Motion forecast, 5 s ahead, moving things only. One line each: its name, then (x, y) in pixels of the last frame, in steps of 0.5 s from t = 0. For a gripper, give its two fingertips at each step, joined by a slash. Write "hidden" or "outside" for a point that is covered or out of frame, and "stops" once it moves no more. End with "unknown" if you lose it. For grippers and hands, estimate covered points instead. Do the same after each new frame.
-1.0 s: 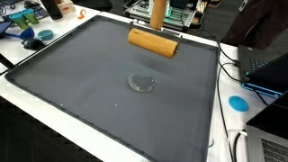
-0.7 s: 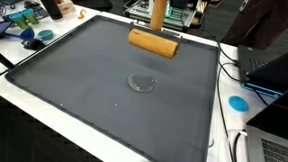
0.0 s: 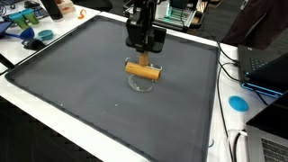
wooden roller with handle: (143, 67) (143, 77) (142, 79) (140, 81) (139, 81) (139, 81) (139, 80) (140, 79) (140, 78) (140, 76) (140, 74)
gripper: (140, 51)/(144, 41) (140, 65)/(143, 55) (138, 70)/(141, 60) (137, 70)/(140, 60) (136, 70)/(139, 60) (135, 69)/(138, 60) (136, 69)/(139, 59) (137, 68)/(139, 58) (137, 66)/(140, 57) (137, 65)/(140, 56) (137, 63)/(139, 54)

